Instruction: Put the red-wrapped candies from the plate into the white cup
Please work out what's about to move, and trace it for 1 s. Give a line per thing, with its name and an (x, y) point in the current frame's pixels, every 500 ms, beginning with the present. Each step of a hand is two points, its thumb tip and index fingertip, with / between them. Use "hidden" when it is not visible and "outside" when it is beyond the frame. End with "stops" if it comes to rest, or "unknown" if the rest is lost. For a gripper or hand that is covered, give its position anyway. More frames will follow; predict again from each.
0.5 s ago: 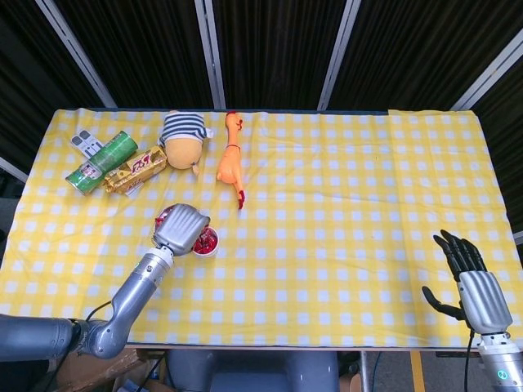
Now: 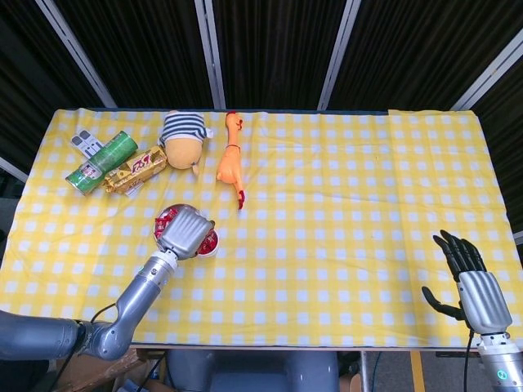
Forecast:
left robot hand: (205, 236)/(211, 229) (198, 244)/(212, 220) (190, 242)/(205, 212)

